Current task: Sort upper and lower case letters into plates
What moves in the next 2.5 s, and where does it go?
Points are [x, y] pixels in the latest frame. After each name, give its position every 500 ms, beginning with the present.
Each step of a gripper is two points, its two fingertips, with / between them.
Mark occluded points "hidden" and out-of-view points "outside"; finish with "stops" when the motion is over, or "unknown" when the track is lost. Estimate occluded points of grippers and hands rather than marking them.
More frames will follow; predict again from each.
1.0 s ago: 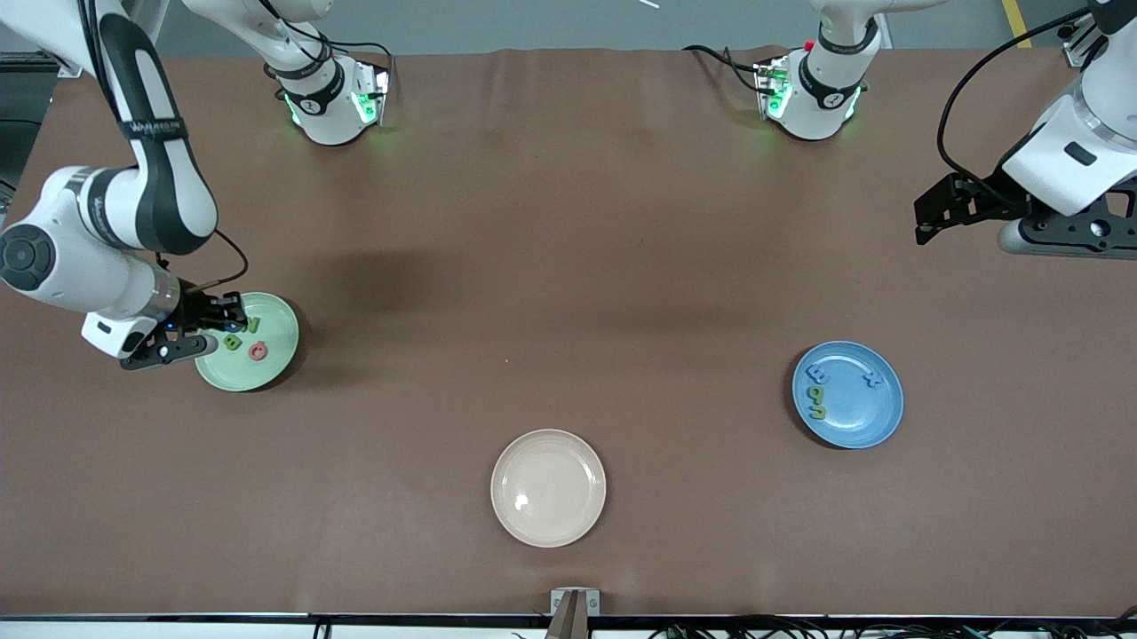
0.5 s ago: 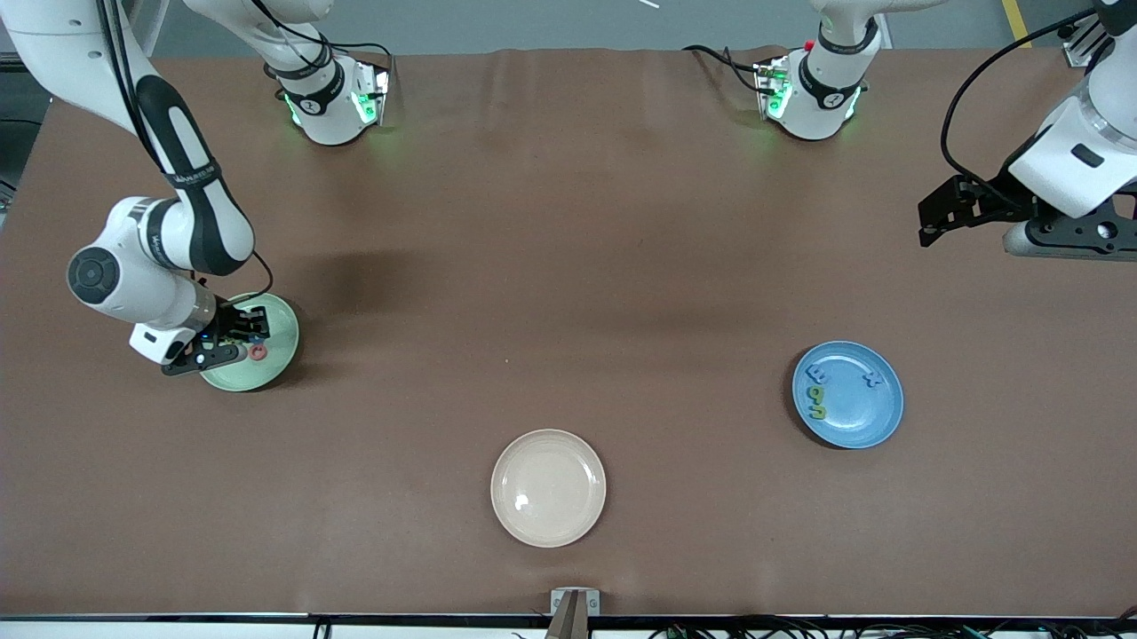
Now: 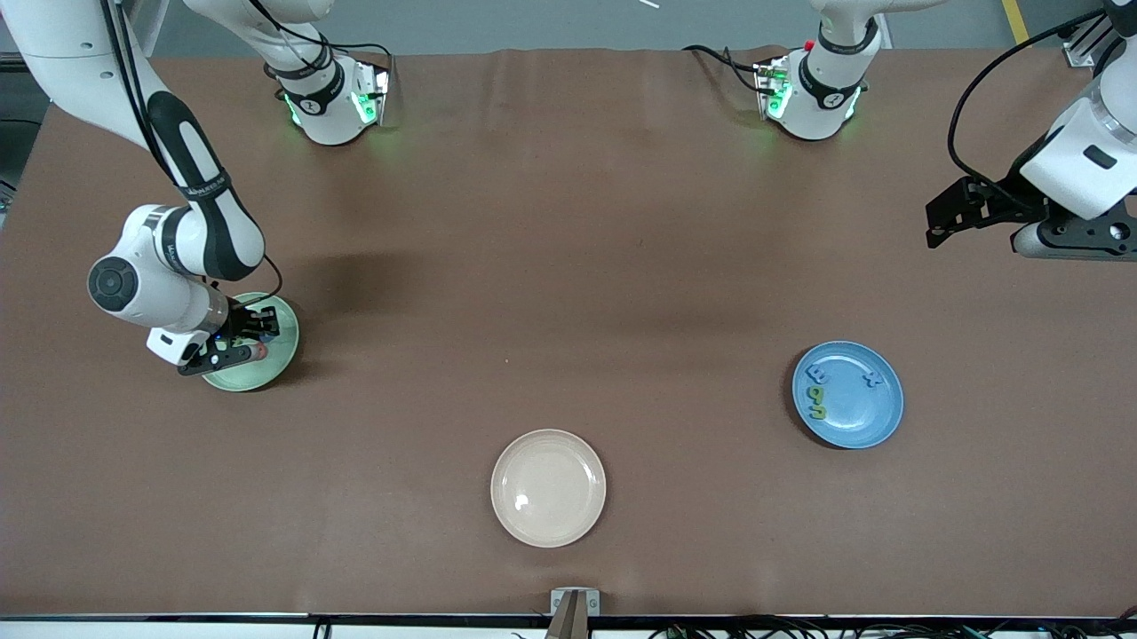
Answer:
robot's left gripper: [931, 243]/[1009, 246] [966, 245]/[1044, 242] [986, 260]/[1062, 254] [971, 261]/[1049, 258] [941, 246]/[1022, 247] [943, 245]/[1023, 246]
robot's right gripper: [258, 335]/[273, 331] [250, 331]/[282, 322] [191, 313]/[241, 306] [116, 278]/[178, 276] [63, 245]/[135, 246] [58, 246]/[131, 247]

